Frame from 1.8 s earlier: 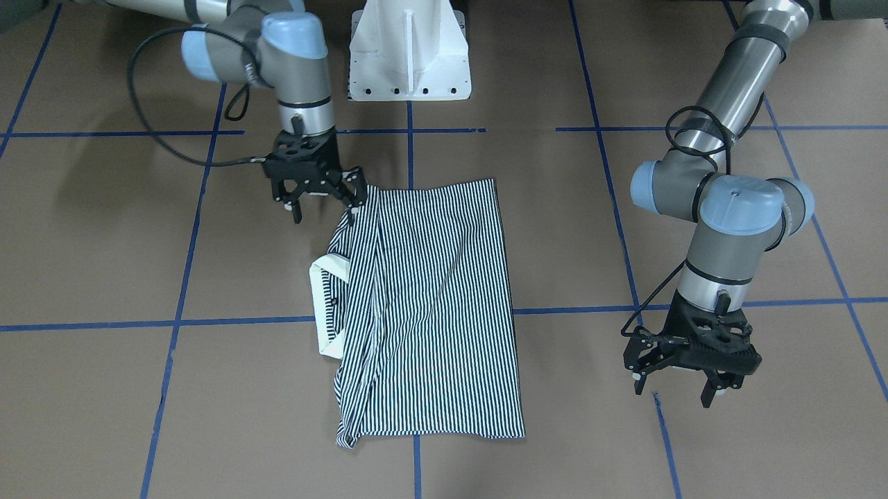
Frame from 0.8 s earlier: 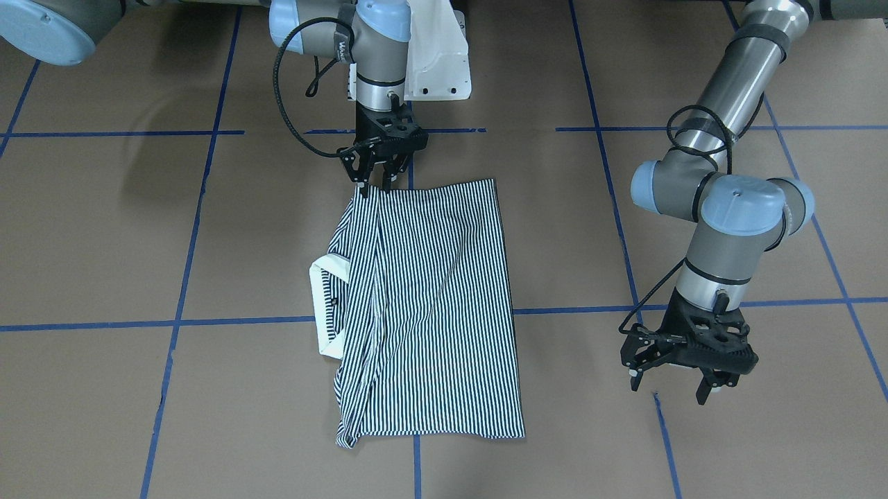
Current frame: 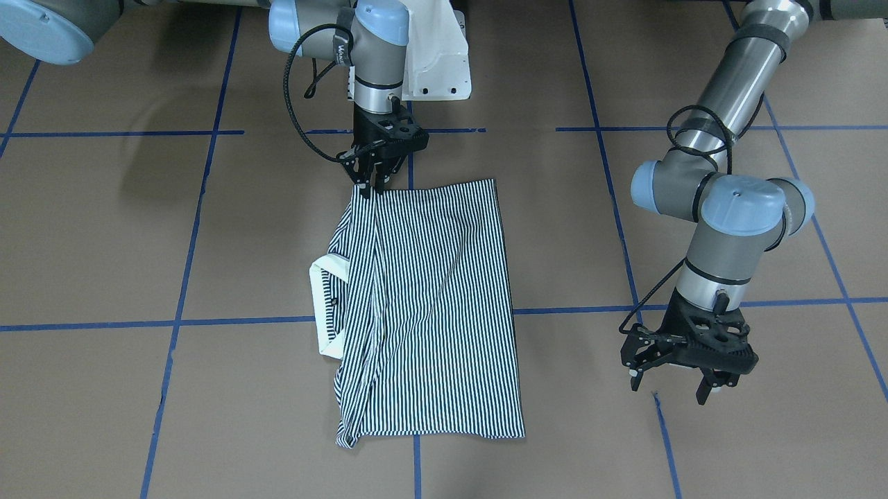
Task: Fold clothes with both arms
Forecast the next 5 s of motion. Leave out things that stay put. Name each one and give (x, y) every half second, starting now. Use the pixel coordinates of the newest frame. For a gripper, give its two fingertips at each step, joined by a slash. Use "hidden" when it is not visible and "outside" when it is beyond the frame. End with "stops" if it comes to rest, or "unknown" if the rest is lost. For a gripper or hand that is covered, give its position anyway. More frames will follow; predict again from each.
robot's left gripper: (697, 401)/(636, 387) (697, 400)/(636, 387) (697, 401)/(636, 387) (696, 401)/(636, 387) (692, 399)/(632, 386) (687, 396)/(628, 384) (665, 381)/(607, 369) (573, 274)/(527, 263) (518, 210)/(484, 209) (494, 198)/(473, 199) (488, 193)/(467, 194)
robot's right gripper: (378, 196)/(365, 199) (378, 194)/(366, 198) (378, 193)/(366, 196) (367, 200)/(366, 200) (330, 200)/(329, 200) (327, 183)/(319, 184) (351, 165)/(309, 174) (344, 157)/(301, 169) (326, 183)/(288, 184) (325, 191)/(289, 189) (325, 191)/(288, 189)

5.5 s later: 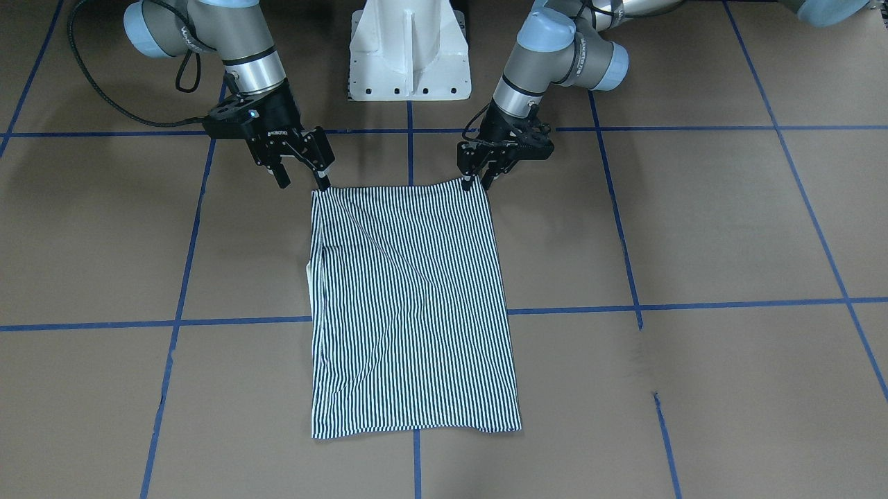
striped shirt with white collar: (411, 308) (411, 308) (411, 308) (411, 308) (411, 308) (411, 308) (410, 306) (410, 304) (409, 300) (408, 279) (406, 257)
robot's left gripper: (483, 189)/(465, 190) (473, 188)/(472, 188) (470, 185)/(470, 185) (469, 184)/(468, 184) (468, 184)/(468, 184) (468, 184)/(468, 184) (468, 184)/(468, 184) (468, 183)/(467, 183) (465, 169)/(465, 169) (470, 101)/(469, 101) (474, 120)/(473, 120)
robot's right gripper: (325, 192)/(288, 190) (327, 195)/(291, 191) (351, 210)/(321, 202) (356, 212)/(324, 199) (361, 222)/(331, 208) (363, 219)/(335, 205) (362, 215)/(340, 205) (353, 211)/(351, 210) (357, 202)/(355, 201) (347, 130)/(345, 130) (351, 150)/(348, 150)

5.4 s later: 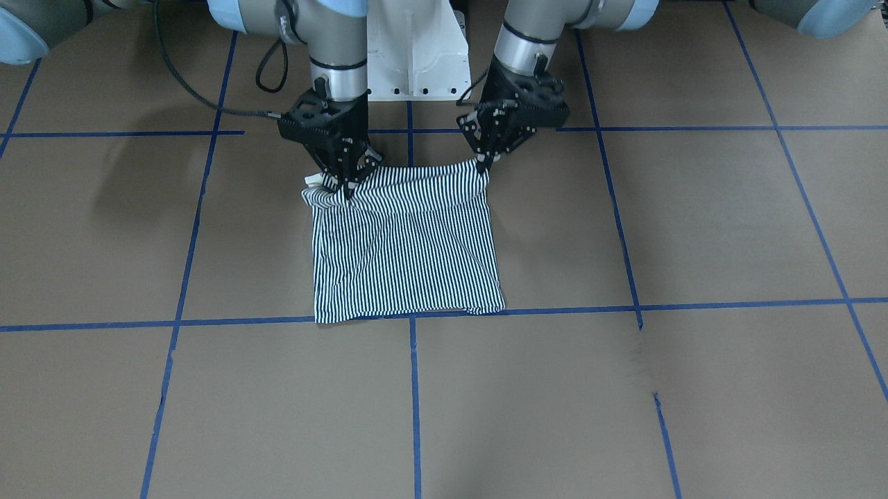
striped shirt with white collar: (405, 243) (405, 253) (405, 259) (405, 259) (405, 259) (405, 259) (405, 259) (401, 270) (393, 291) (390, 301) (390, 301)
robot's left gripper: (482, 173)/(482, 173) (490, 228)/(490, 228) (494, 253)/(494, 253) (504, 261)/(487, 261) (558, 271)/(508, 262) (566, 273)/(516, 262) (567, 273)/(517, 262) (567, 272)/(516, 261) (563, 270)/(513, 261) (544, 277)/(495, 271) (515, 297)/(466, 296)
robot's right gripper: (348, 198)/(346, 198) (359, 251)/(356, 250) (360, 279)/(358, 279) (370, 285)/(355, 280) (402, 269)/(355, 263) (412, 247)/(363, 246) (403, 259)/(355, 259) (379, 312)/(329, 308) (346, 365)/(290, 361) stops

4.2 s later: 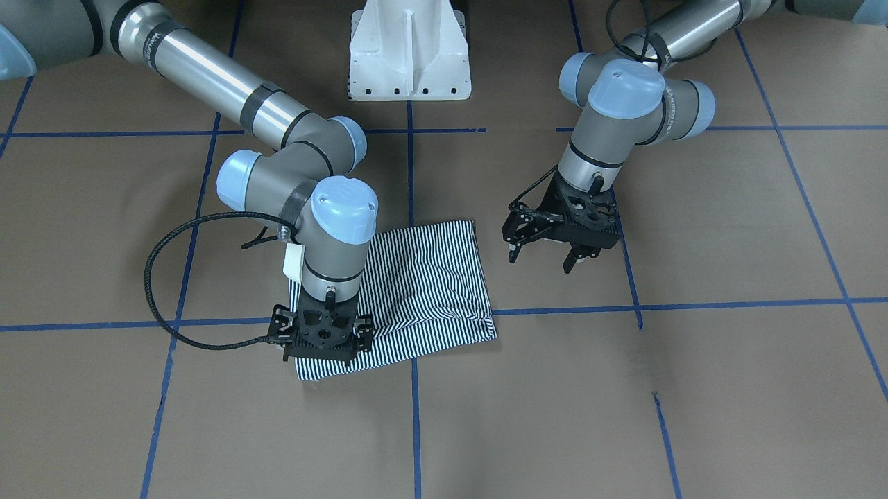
robot's left gripper: (561, 270)/(511, 262) (525, 290)/(476, 287) (511, 303)/(463, 302) (524, 337)/(474, 338) (594, 378)/(538, 373) (645, 368)/(587, 354) stops
robot's right gripper: (351, 370)/(293, 366) (354, 368)/(293, 367) (347, 363)/(287, 362) (345, 360)/(285, 359) (371, 341)/(314, 338) (376, 332)/(340, 329) (364, 344)/(338, 341) (367, 352)/(338, 348) (363, 352)/(345, 349) (349, 351)/(349, 351) (340, 359)/(339, 359)

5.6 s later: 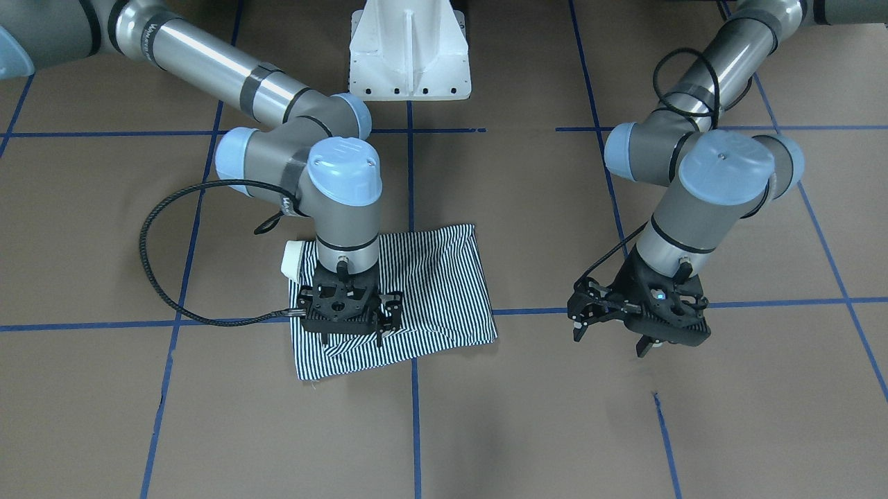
robot's left gripper: (636, 353)/(579, 338) (717, 322)/(652, 304) outside/(855, 279) outside outside outside stops
robot's right gripper: (376, 348)/(330, 345) (281, 290)/(213, 296) (33, 251)/outside outside outside outside stops

